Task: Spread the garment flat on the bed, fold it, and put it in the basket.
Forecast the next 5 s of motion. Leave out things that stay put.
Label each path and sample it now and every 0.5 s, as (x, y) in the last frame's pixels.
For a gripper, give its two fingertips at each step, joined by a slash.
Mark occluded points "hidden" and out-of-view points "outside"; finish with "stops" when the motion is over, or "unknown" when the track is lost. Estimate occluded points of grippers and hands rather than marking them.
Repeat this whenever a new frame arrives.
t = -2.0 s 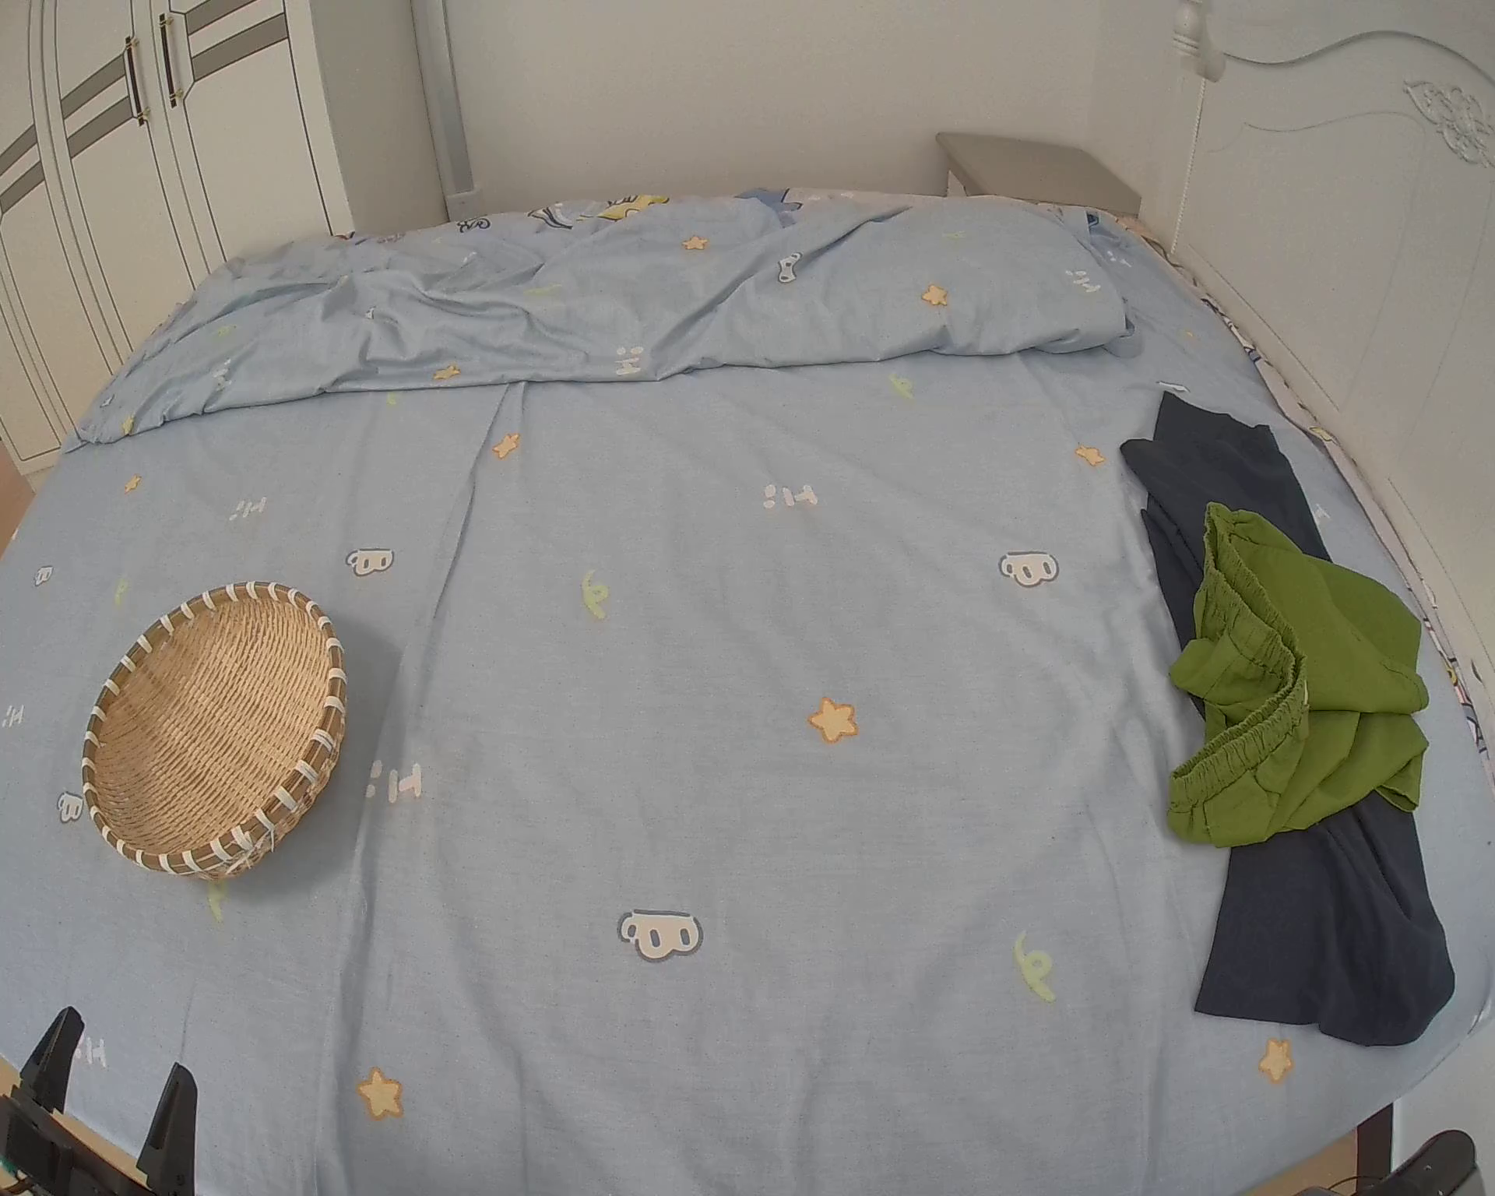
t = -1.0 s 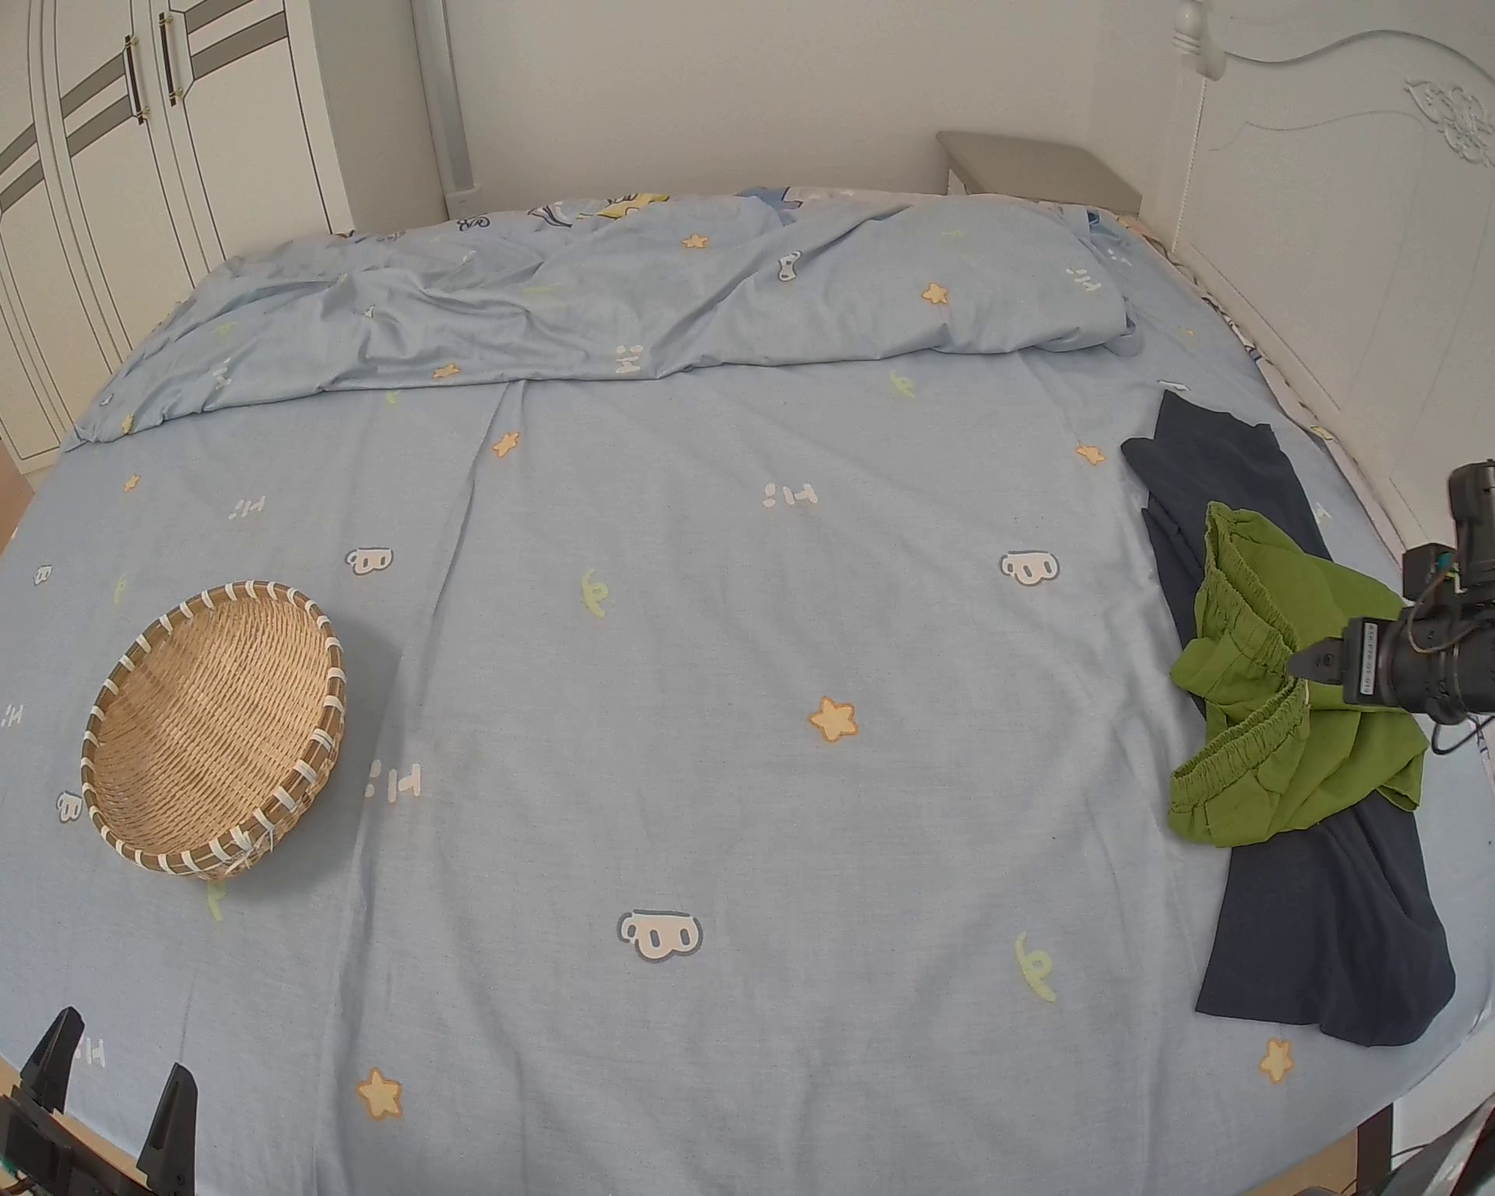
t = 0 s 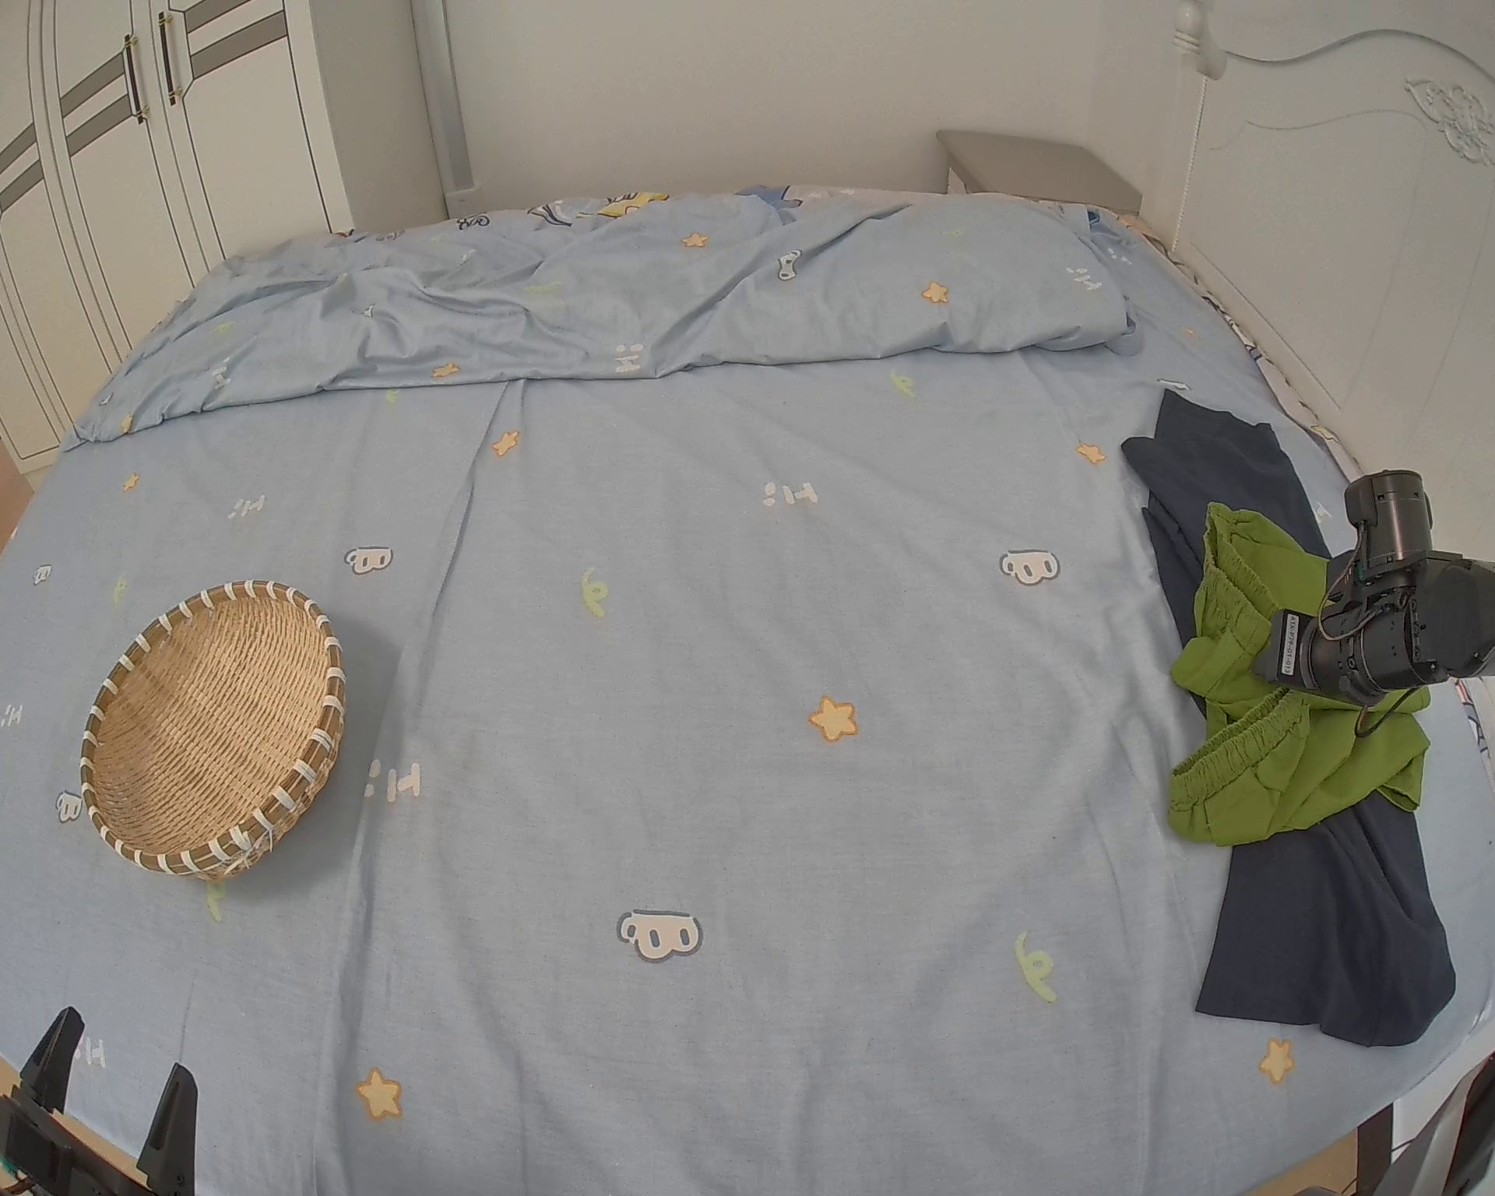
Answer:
green shorts: (1294, 680) (1278, 696) (1261, 712) (1009, 808) (916, 871) stops
robot's left gripper: (70, 1004)/(174, 1062) (70, 1004)/(174, 1062) (70, 1004)/(174, 1062) (71, 1004)/(174, 1062) (70, 1004)/(174, 1062) (74, 1003)/(180, 1067) (37, 921)/(96, 1053) (291, 877)/(345, 939) (473, 976)/(529, 1006) (529, 1000)/(584, 1026) (541, 969)/(595, 990)
robot's right gripper: (1251, 667)/(1287, 674) (1246, 686)/(1257, 688) (1129, 646)/(1142, 649) (776, 647)/(796, 646) (505, 772)/(656, 746) (544, 834)/(697, 801) (840, 729)/(962, 729) (1095, 662)/(1161, 691) (1170, 656)/(1219, 688) (1183, 663)/(1230, 694) (1181, 666)/(1228, 696)

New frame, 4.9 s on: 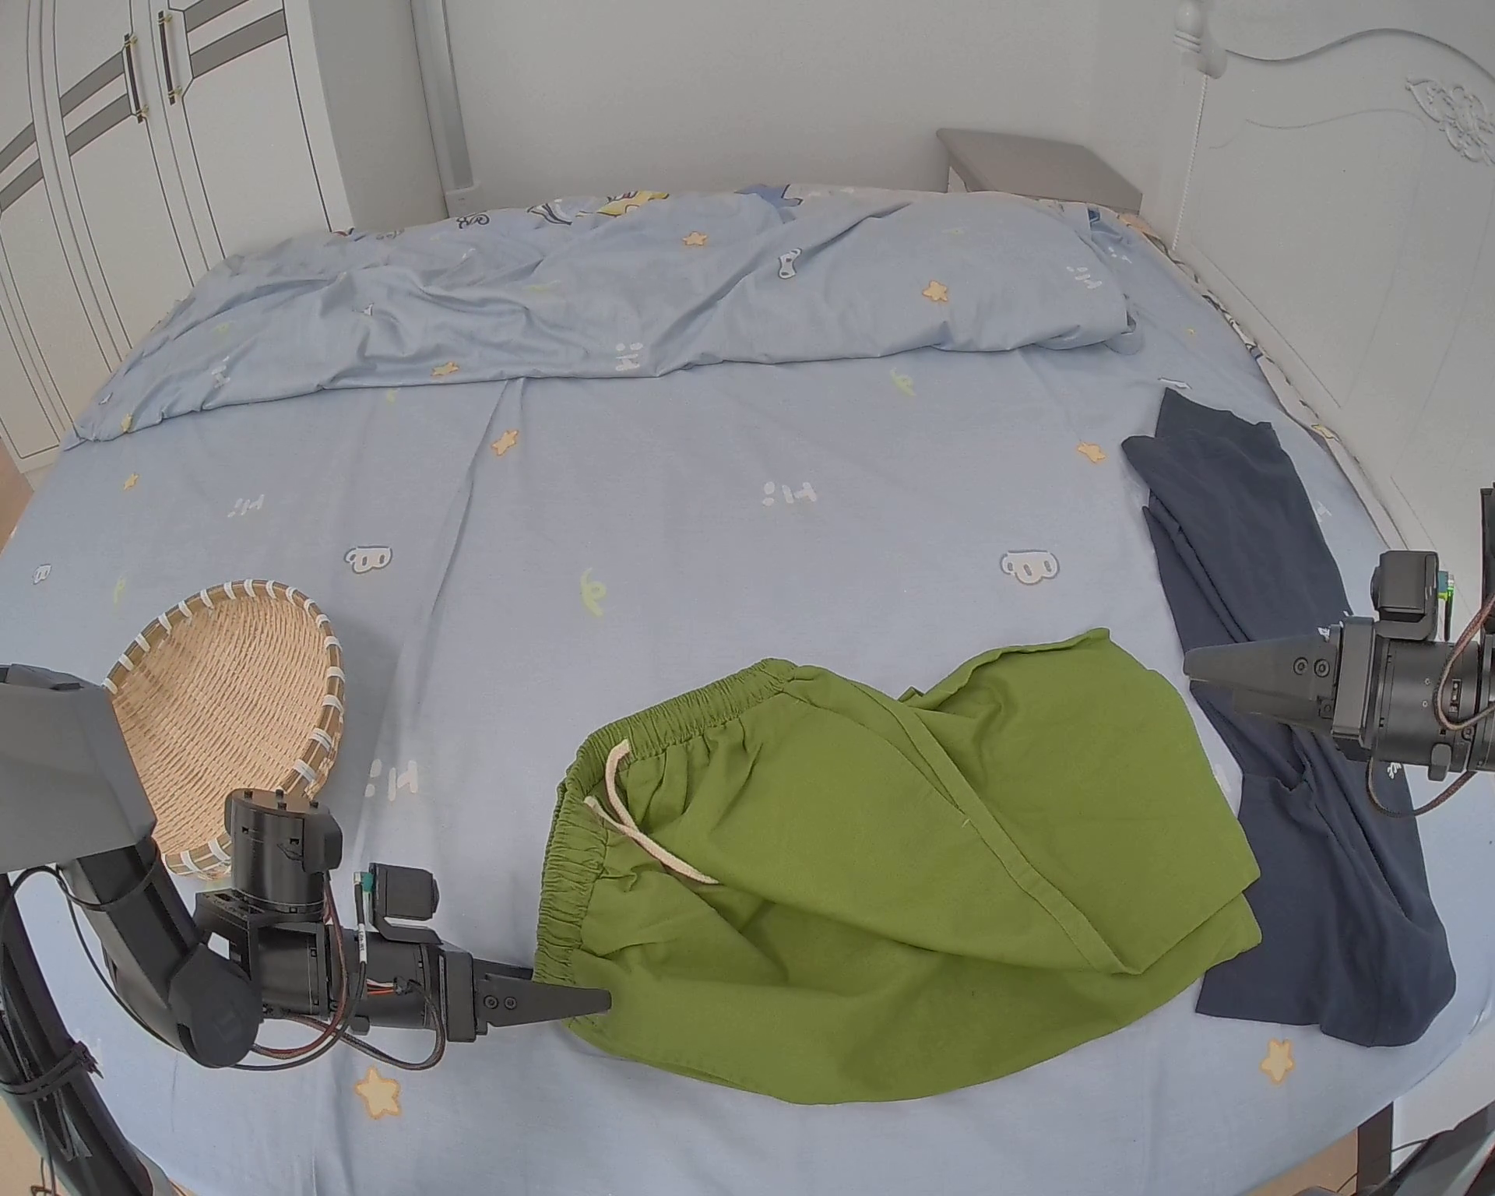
green shorts: (906, 874) (909, 874) (897, 874) (834, 894) (777, 911) (775, 912) (773, 913) (773, 913) (773, 913) (776, 935) (780, 962)
robot's left gripper: (541, 968)/(595, 989) (564, 987)/(577, 992) (533, 1022)/(538, 1024) (438, 1044)/(442, 1043) (357, 1017)/(360, 1015) (351, 1012)/(354, 1011) (355, 1008)/(358, 1006) (357, 1007)/(360, 1006) (358, 1006)/(361, 1005) (357, 1016)/(360, 1014) (364, 1112)/(369, 1112)
robot's right gripper: (1182, 665)/(1229, 695) (1181, 665)/(1229, 696) (1174, 687)/(1222, 714) (1145, 855)/(1201, 858) (1130, 1018)/(1189, 999) (1101, 1060)/(1153, 1047) (1081, 1078)/(1136, 1069) (1059, 1072)/(1111, 1067) (1065, 1063)/(1094, 1066) (1102, 1068)/(1107, 1069) (1119, 1095)/(1123, 1096)

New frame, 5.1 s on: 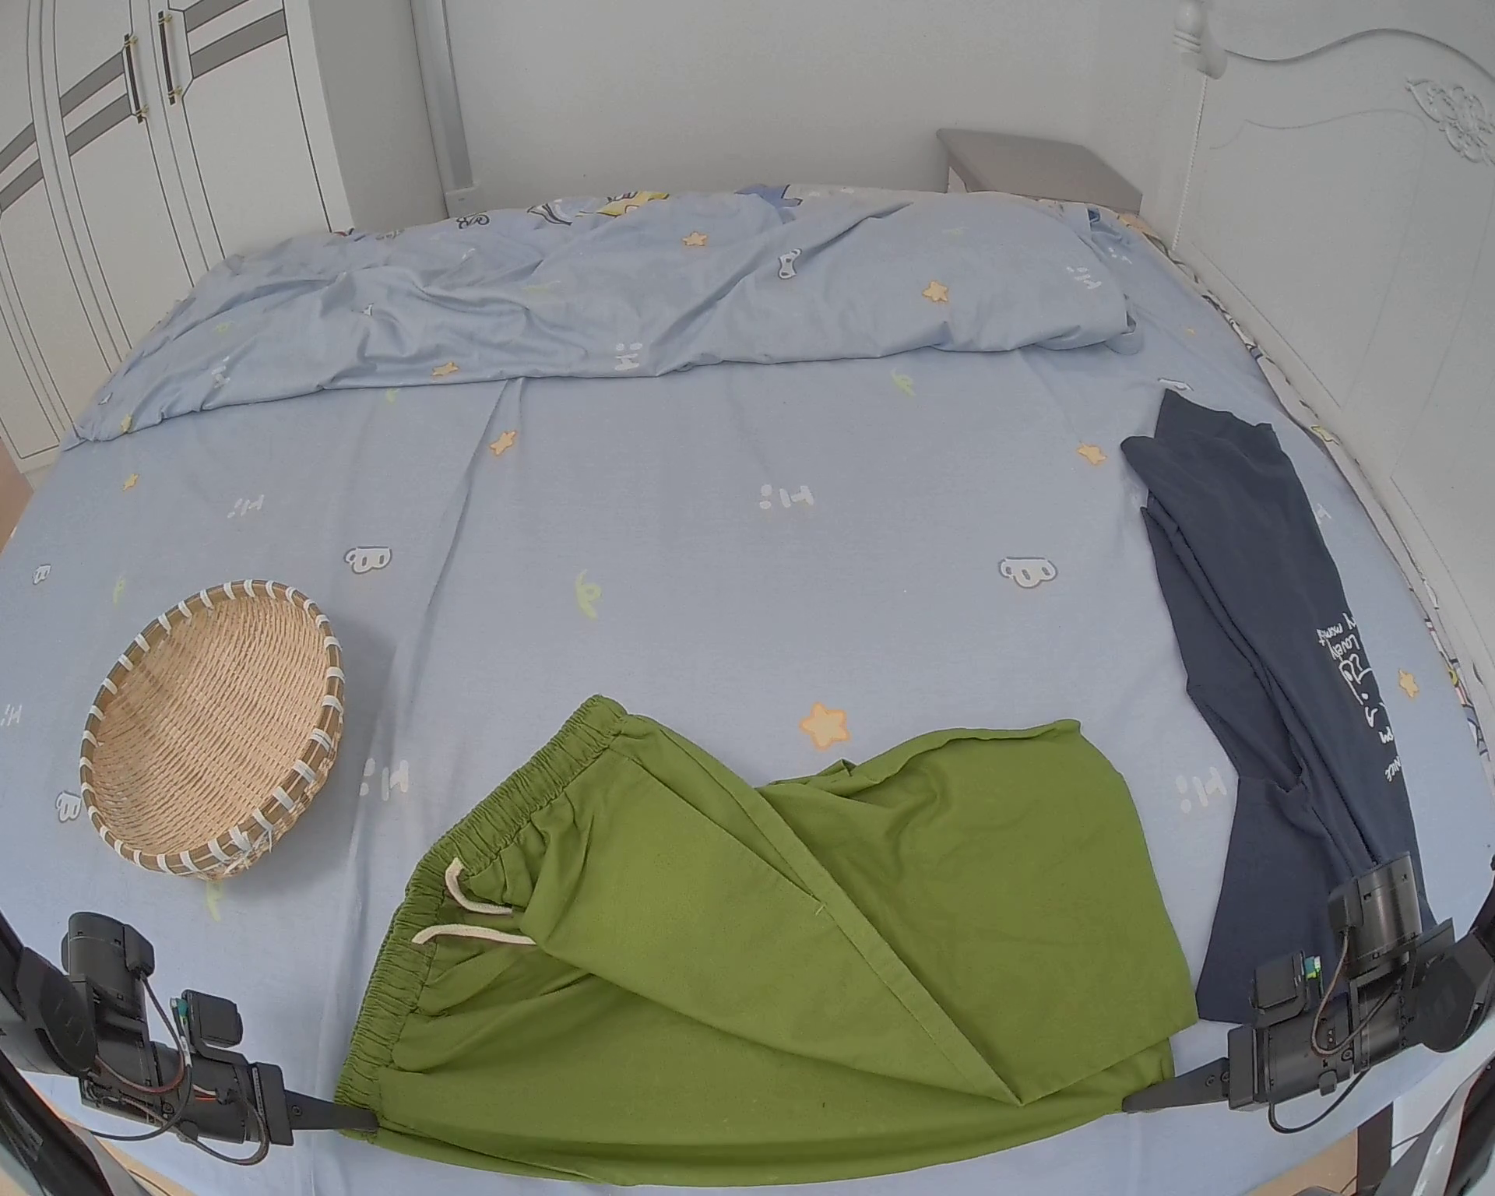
green shorts: (780, 967) (772, 971) (771, 972) (771, 972) (771, 972) (771, 972) (771, 972) (770, 970) (763, 959) (750, 939) (737, 919)
robot's left gripper: (355, 1112)/(360, 1112) (343, 1094)/(351, 1094) (323, 1094)/(380, 1096) (263, 962)/(316, 953) (372, 696)/(433, 690) (535, 655)/(606, 650) (565, 708)/(636, 705) (585, 743)/(605, 745) (579, 707)/(586, 707) (499, 629)/(506, 628) (486, 612)/(493, 611)
robot's right gripper: (1125, 1100)/(1129, 1101) (1132, 1106)/(1138, 1106) (1113, 1104)/(1156, 1100) (1156, 1017)/(1196, 999) (1198, 734)/(1228, 718) (1146, 743)/(1183, 728) (1125, 760)/(1167, 744) (1121, 764)/(1164, 749) (1117, 768)/(1161, 754) (1110, 768)/(1156, 757) (1112, 843)/(1159, 835)

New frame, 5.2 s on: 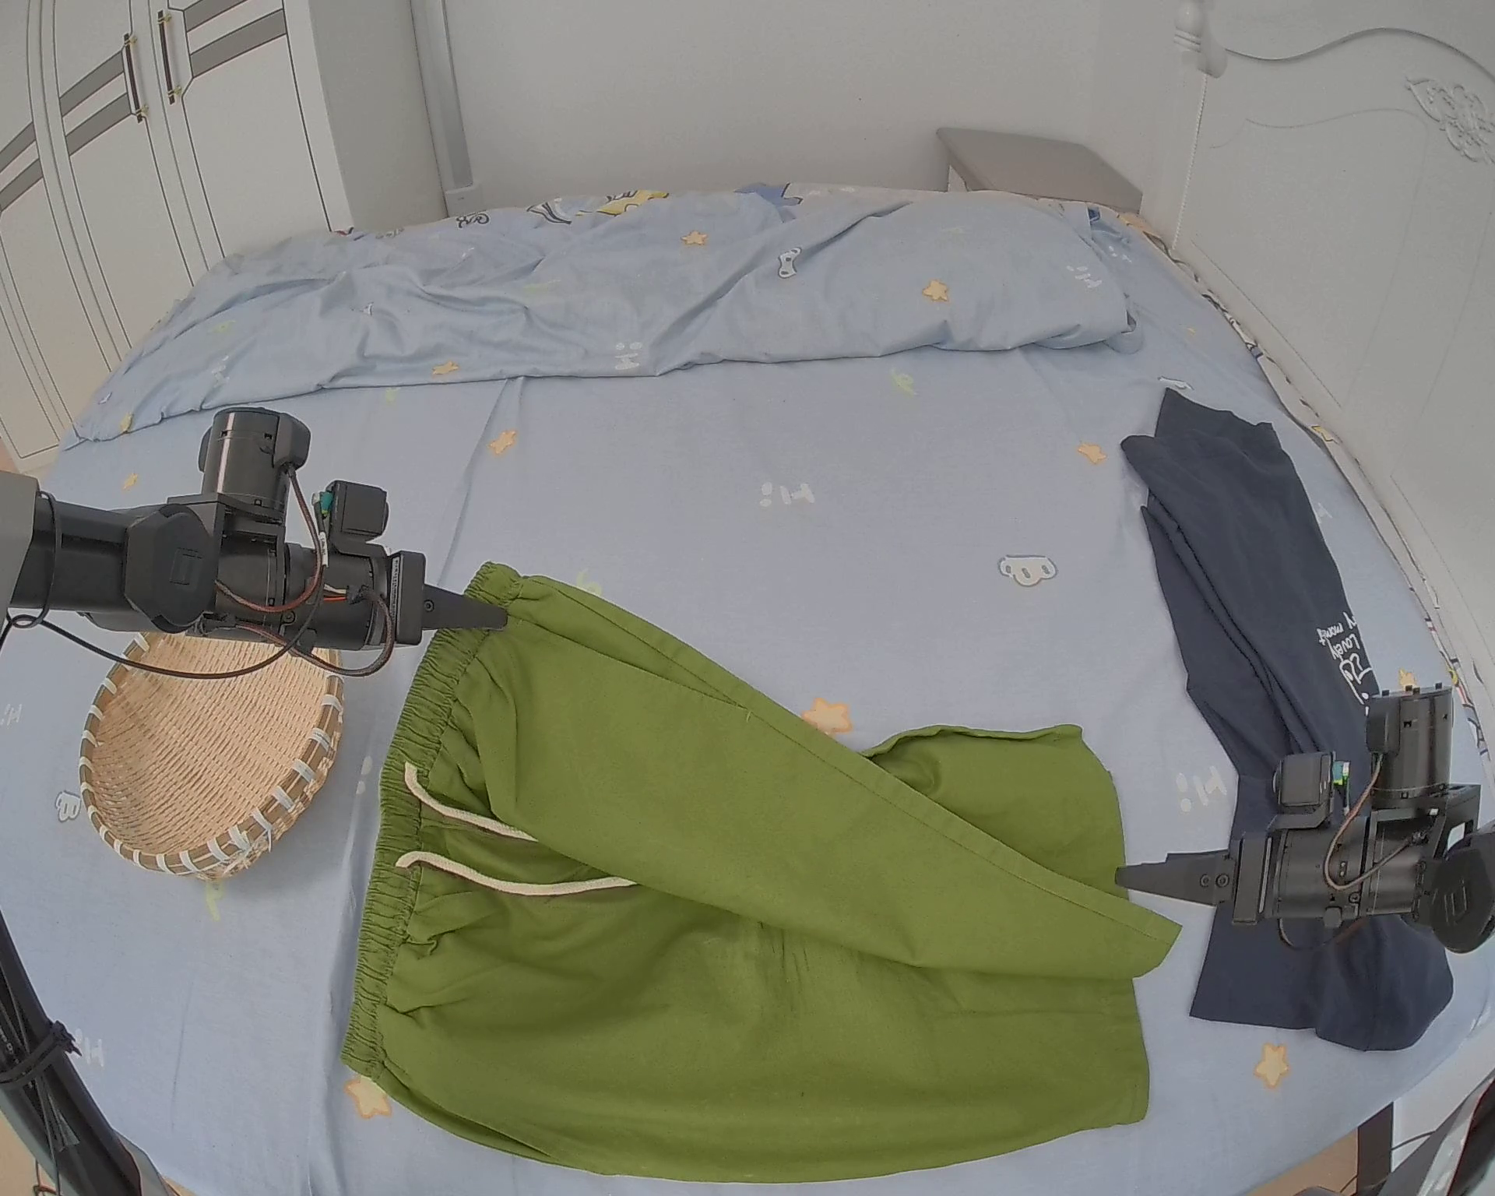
green shorts: (731, 911) (731, 909) (731, 907) (735, 886) (746, 836) (754, 797) (749, 798) (747, 794) (748, 810) (750, 822) (750, 822)
robot's left gripper: (486, 609)/(493, 608) (484, 609)/(491, 609) (484, 612)/(491, 611) (472, 606)/(479, 605) (437, 593)/(444, 591) (419, 543)/(426, 540) (417, 542)/(424, 539) (421, 539)/(428, 535) (409, 554)/(457, 533) (400, 548)/(467, 517) (375, 632)/(442, 589)
robot's right gripper: (1111, 875)/(1159, 862) (1073, 941)/(1121, 917) (1111, 906)/(1115, 905) (1126, 772)/(1130, 771) (1114, 523)/(1119, 524) (1091, 470)/(1098, 472) (1046, 464)/(1053, 465) (1015, 461)/(1022, 461) (970, 490)/(1029, 495) (989, 478)/(1068, 489) (1079, 586)/(1155, 605)

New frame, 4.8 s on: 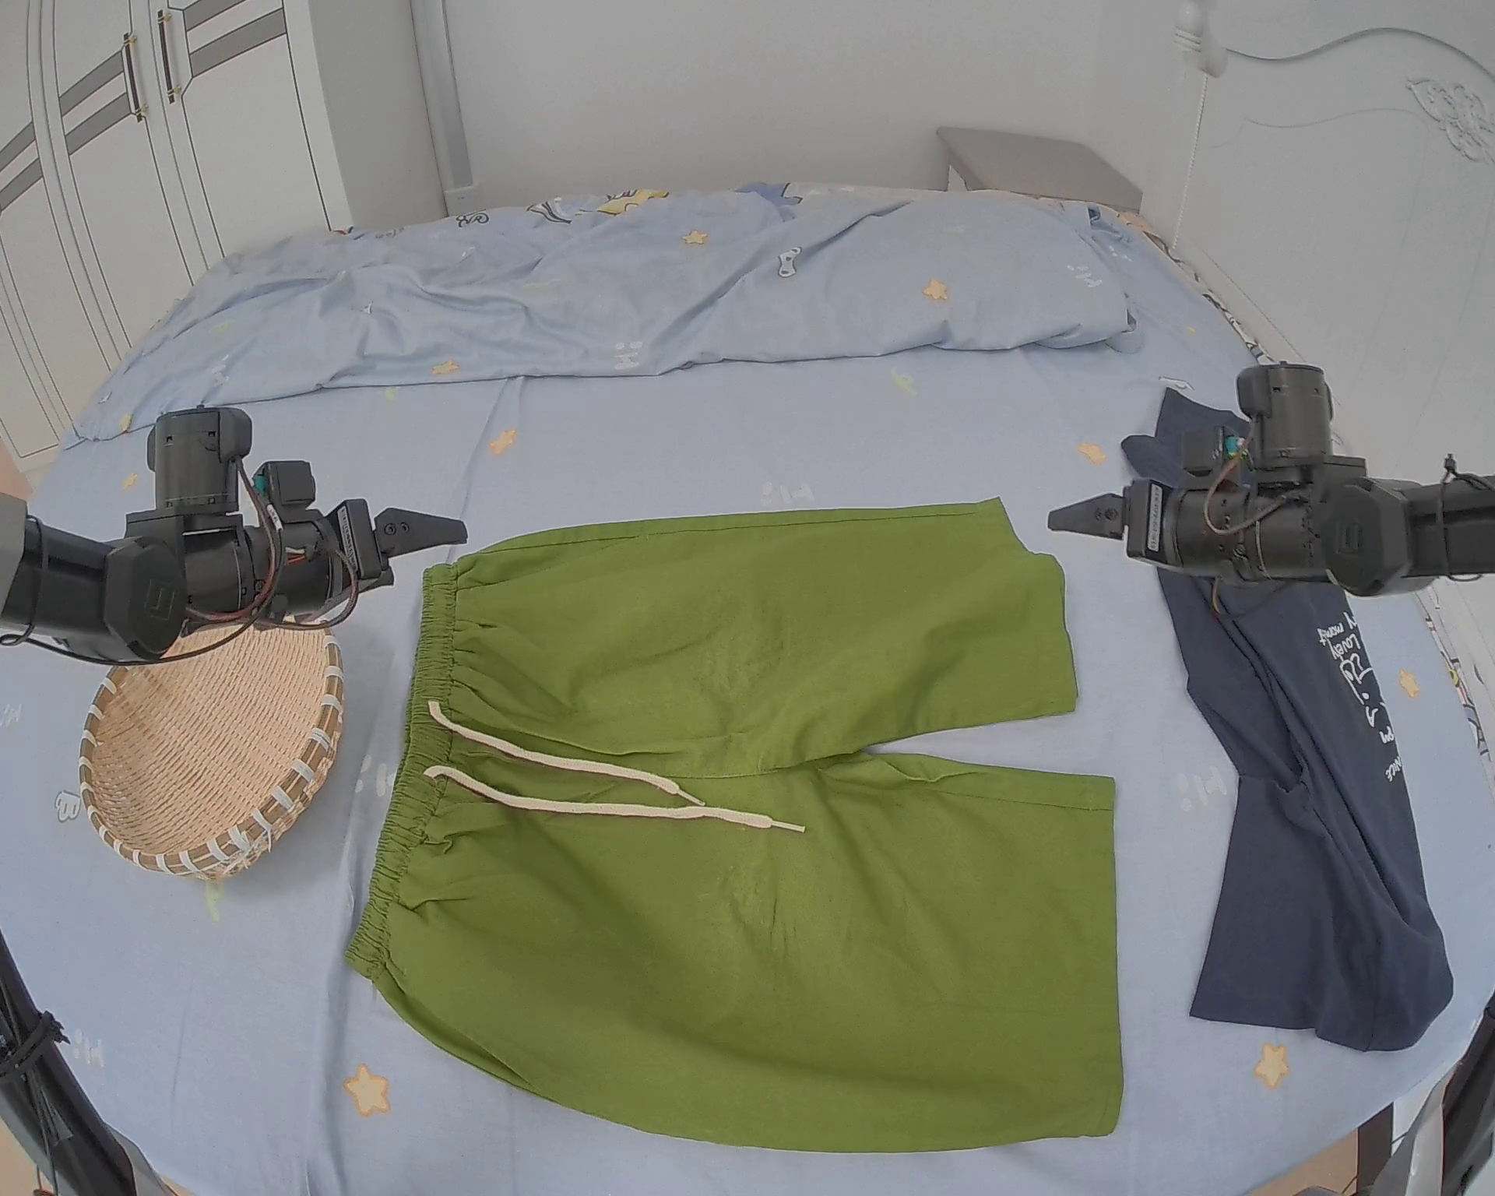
robot's left gripper: (385, 568)/(453, 528) (351, 807)/(411, 764) (352, 1031)/(399, 1006) (361, 978)/(406, 950) (365, 957)/(406, 925) (379, 945)/(383, 942) (362, 1014)/(366, 1013) (352, 1035)/(356, 1035) stops
robot's right gripper: (1045, 525)/(1123, 543) (1110, 709)/(1184, 723) (1144, 845)/(1207, 839) (1153, 839)/(1214, 832) (1156, 838)/(1216, 829) (1154, 849)/(1215, 840) (1130, 1019)/(1192, 995) (1085, 1129)/(1142, 1091) (1043, 1138)/(1096, 1105) (1024, 1145)/(1072, 1118) (1074, 1126)/(1081, 1124)

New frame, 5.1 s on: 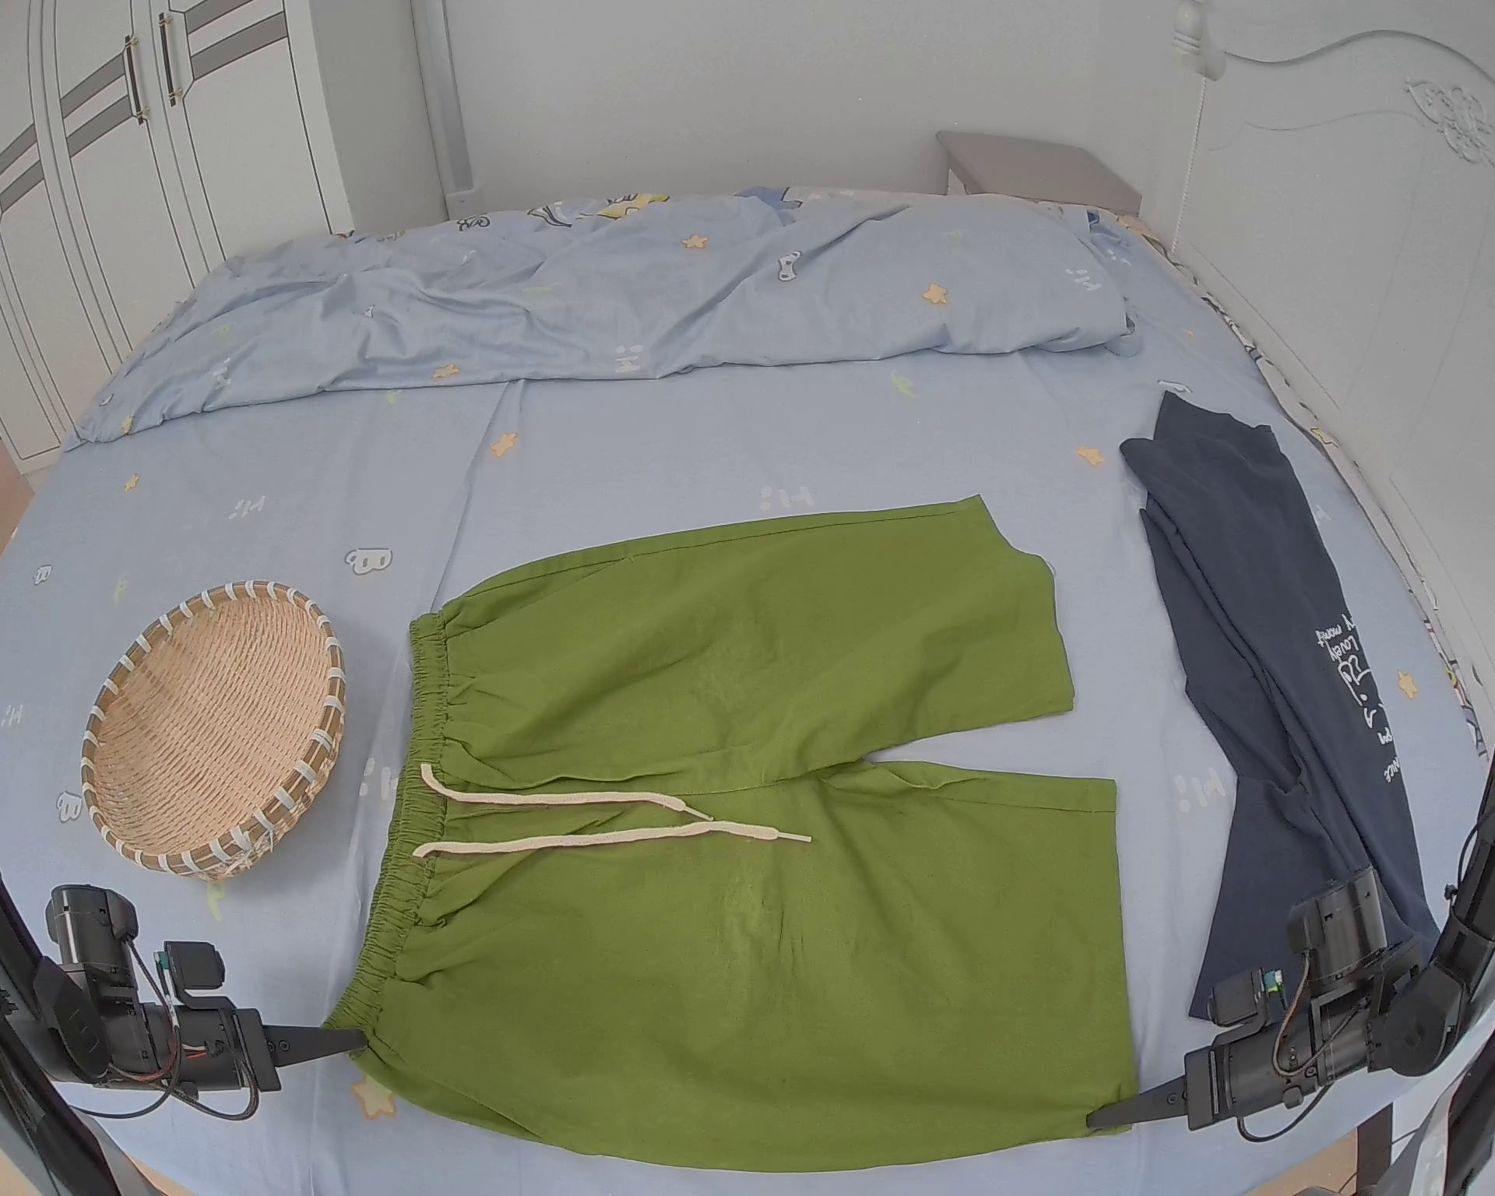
green shorts: (755, 846) (766, 863) (768, 874) (766, 835) (766, 745) (769, 693) (769, 668) (763, 664) (756, 659) (747, 668) (736, 682)
robot's left gripper: (350, 1032)/(354, 1033) (350, 1060)/(354, 1059) (344, 1082)/(349, 1082) (338, 998)/(341, 993) (313, 770)/(317, 763) (335, 633)/(339, 624) (343, 623)/(348, 614) (355, 621)/(359, 612) (356, 621)/(360, 612) (347, 647)/(382, 585) (356, 687)/(401, 618)
robot's right gripper: (1083, 1123)/(1087, 1122) (1128, 1165)/(1132, 1164) (1135, 1173)/(1139, 1171) (1155, 1069)/(1158, 1068) (1186, 766)/(1188, 768) (1121, 513)/(1125, 518) (1050, 447)/(1054, 452) (1025, 449)/(1029, 452) (1013, 429)/(1018, 432) (976, 439)/(1011, 458) (968, 478)/(1024, 509)

